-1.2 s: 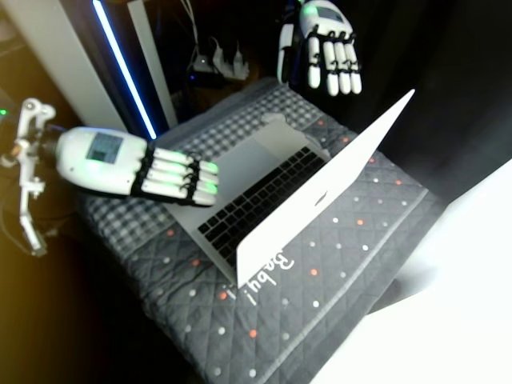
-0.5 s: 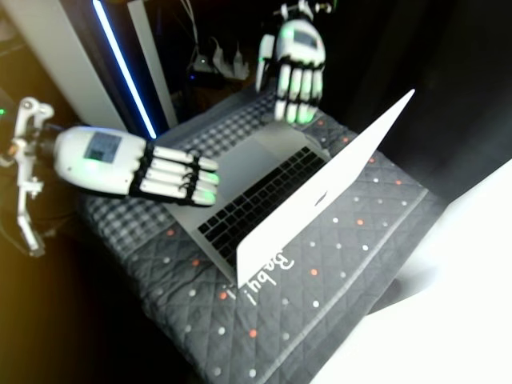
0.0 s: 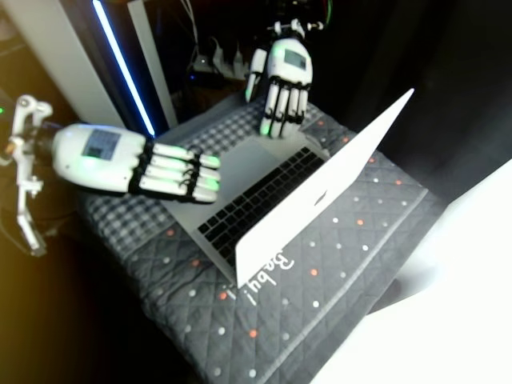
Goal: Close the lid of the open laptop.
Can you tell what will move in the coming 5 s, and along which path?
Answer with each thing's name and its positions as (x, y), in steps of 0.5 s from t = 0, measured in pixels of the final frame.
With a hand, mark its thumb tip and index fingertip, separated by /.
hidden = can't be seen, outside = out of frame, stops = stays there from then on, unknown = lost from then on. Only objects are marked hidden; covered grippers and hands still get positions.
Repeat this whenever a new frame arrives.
silver laptop: (274, 193) (274, 193) (274, 193) (274, 193) (274, 191) (272, 183) (261, 178) (254, 182) (254, 188) (254, 194) (254, 194)
left robot hand: (162, 156)/(219, 162) (180, 142)/(251, 138) (224, 116)/(315, 90) (235, 154)/(335, 135) (248, 167)/(349, 170) (224, 147)/(283, 165) (200, 144)/(249, 146) (182, 146)/(226, 149) (174, 159)/(215, 161) (168, 167)/(209, 168) (170, 158)/(224, 151)
right robot hand: (248, 101)/(264, 134) (248, 101)/(265, 135) (248, 102)/(265, 135) (247, 104)/(267, 137) (247, 105)/(268, 137) (247, 104)/(267, 136) (252, 97)/(271, 126) (283, 81)/(301, 89) (297, 74)/(312, 80) (309, 69)/(322, 74) (308, 68)/(326, 74)

